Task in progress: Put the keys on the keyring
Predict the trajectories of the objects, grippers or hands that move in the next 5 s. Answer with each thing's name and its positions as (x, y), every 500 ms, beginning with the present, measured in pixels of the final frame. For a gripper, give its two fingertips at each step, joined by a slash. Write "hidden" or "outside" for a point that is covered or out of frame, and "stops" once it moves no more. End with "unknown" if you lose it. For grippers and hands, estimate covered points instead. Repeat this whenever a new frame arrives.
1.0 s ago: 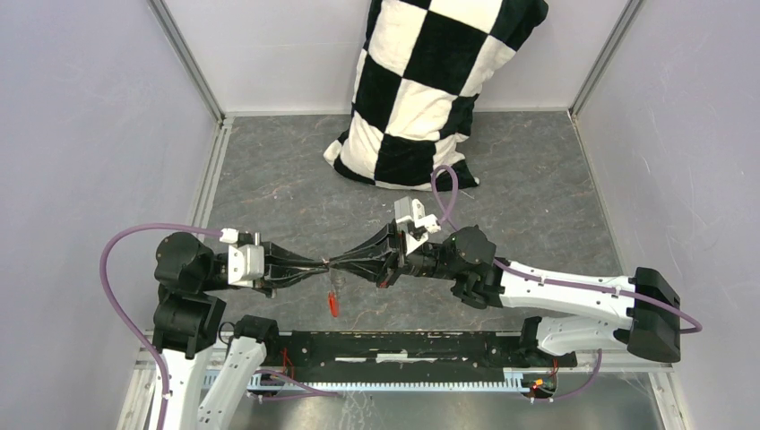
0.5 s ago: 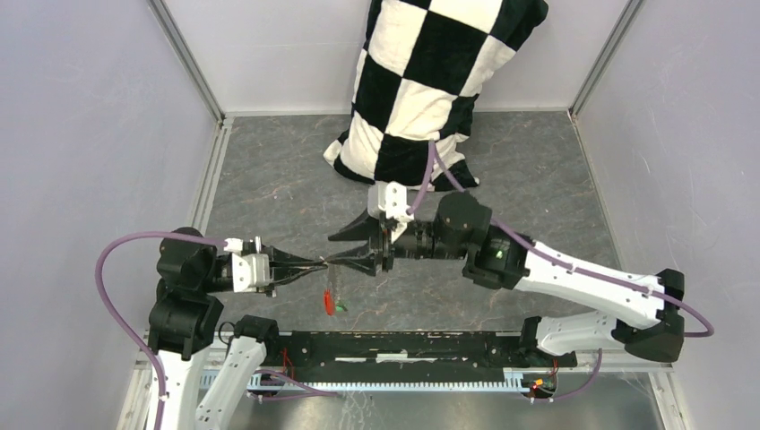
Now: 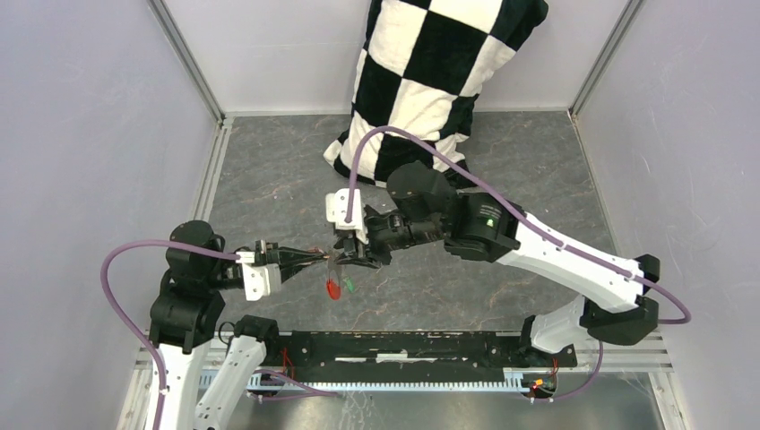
green-tagged key: (348, 284) (345, 284) (341, 285) (341, 285) hidden hidden hidden hidden (359, 295) (345, 299) (335, 286)
red-tagged key: (319, 252) hidden hidden hidden (329, 268) (327, 271) (325, 271) (325, 268) (327, 268) (326, 268) (328, 254)
robot's left gripper: (327, 255)/(327, 255) (326, 256)/(326, 256) (326, 255)/(326, 255) (326, 256)/(326, 256) (322, 249)/(324, 265) (326, 250)/(326, 260) (326, 255)/(326, 261) (327, 255)/(328, 265) (328, 261)/(328, 261) (328, 261)/(328, 261) (332, 234)/(332, 234)
robot's right gripper: (335, 261)/(334, 249) (330, 264)/(329, 250) (324, 261)/(323, 250) (324, 255)/(324, 255) (347, 257)/(347, 257) (333, 263)/(333, 263) (335, 255)/(335, 255) (332, 254)/(332, 254) (328, 259)/(328, 258) (329, 261)/(329, 237) (344, 280)/(354, 239)

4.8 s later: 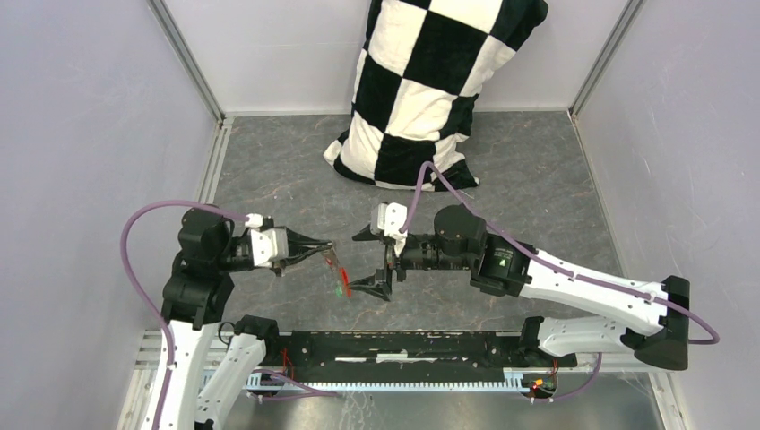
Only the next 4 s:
metal keyring with red handle: (338, 271) (336, 252) (352, 241) (369, 229) (381, 224) (389, 220) stops
green-tagged key: (338, 287) (329, 283) (353, 265) (377, 246) (385, 248) (391, 250) stops
red-tagged key: (329, 259) (325, 242) (341, 237) (356, 232) (364, 217) (366, 202) (367, 196) stops
robot's left gripper: (331, 244)/(331, 244) (330, 228)/(330, 228) (329, 229)/(329, 229) (331, 212)/(342, 244) (307, 204)/(328, 219) (295, 208)/(318, 219) (285, 210)/(311, 218) (276, 206)/(304, 212) (276, 195)/(304, 198)
robot's right gripper: (347, 282)/(352, 239) (340, 272)/(356, 236) (346, 242)/(346, 242) (375, 229)/(375, 229) (400, 231)/(405, 225) (417, 225)/(442, 207) (507, 231)/(541, 232) (525, 219)/(559, 226) (518, 210)/(552, 214)

